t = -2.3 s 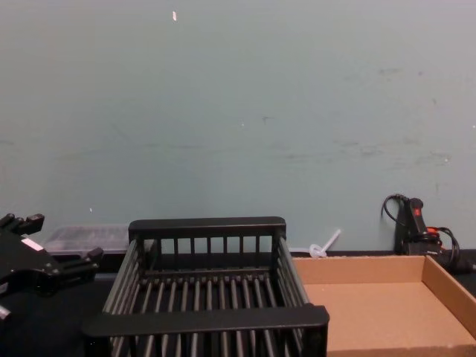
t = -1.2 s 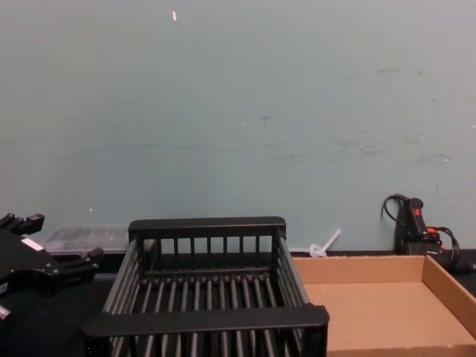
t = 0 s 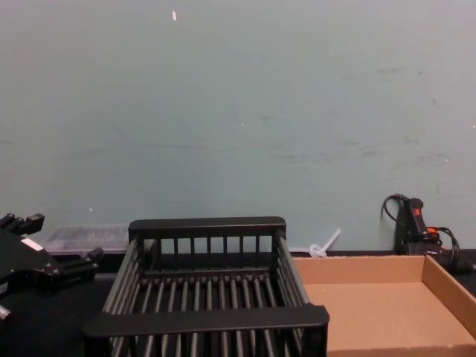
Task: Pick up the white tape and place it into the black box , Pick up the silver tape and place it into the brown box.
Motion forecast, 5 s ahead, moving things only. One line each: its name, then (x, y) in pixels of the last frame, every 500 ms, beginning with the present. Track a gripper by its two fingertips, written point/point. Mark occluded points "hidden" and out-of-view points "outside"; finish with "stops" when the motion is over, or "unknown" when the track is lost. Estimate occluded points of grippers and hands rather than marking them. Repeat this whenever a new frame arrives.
white tape roll: hidden (414, 292) (376, 259) (320, 233) (278, 234) (277, 266) (245, 323) (241, 324) stops
right gripper: outside (428, 269)/(438, 263) (391, 239)/(401, 233) (335, 215)/(345, 209) (294, 209)/(304, 203) (293, 210)/(305, 202) (283, 214)/(314, 198) (276, 219)/(321, 194) (294, 223)/(341, 195) (342, 231)/(388, 199) outside

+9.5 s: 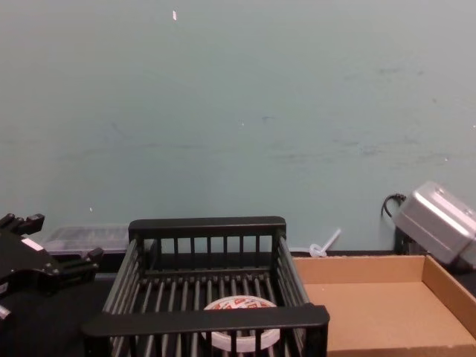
silver tape roll: hidden hidden hidden (395, 319) (410, 285) (413, 284) (414, 305) (414, 327) stops
right gripper: outside outside outside (396, 295)/(406, 288) (413, 265)/(422, 259) (416, 264)/(425, 259) (412, 266)/(430, 256) (401, 272)/(440, 251) (407, 265)/(455, 238) outside outside

